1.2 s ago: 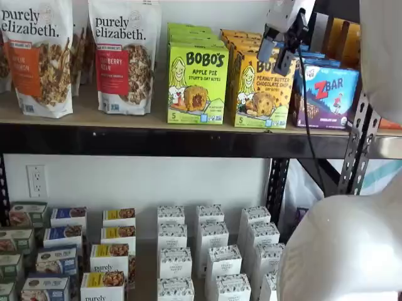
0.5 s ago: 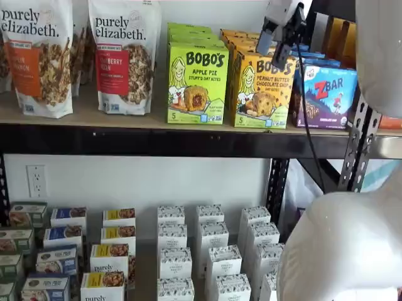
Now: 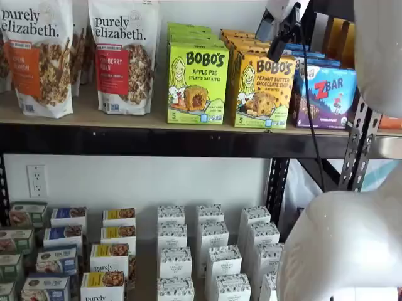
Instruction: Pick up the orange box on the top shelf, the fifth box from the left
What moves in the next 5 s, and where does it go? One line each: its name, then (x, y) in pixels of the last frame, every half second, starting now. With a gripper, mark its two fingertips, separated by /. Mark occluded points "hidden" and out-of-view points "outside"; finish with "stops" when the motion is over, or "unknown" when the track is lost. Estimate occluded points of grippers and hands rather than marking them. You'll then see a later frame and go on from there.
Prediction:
robot gripper: (261, 41)/(273, 60) (266, 45)/(277, 65) (267, 51)/(278, 71) (267, 56)/(278, 77) (267, 60)/(278, 81) (267, 63)/(278, 83) (268, 65)/(279, 87) (269, 68)/(278, 88) (269, 70)/(277, 88) (269, 73)/(275, 87) (269, 74)/(274, 87)

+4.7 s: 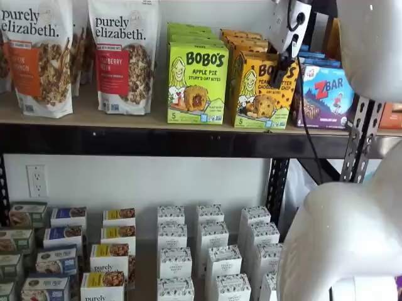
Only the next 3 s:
orange Bobo's peanut butter chocolate chip box: (265, 90) (265, 90) (265, 90) (265, 89) (267, 87) (277, 84) (284, 82)
robot gripper: (269, 74)/(274, 87) (269, 74)/(274, 87) (269, 73)/(273, 86) (269, 72)/(273, 84) (271, 69)/(276, 82) (282, 65)/(288, 78) (289, 62)/(295, 76)

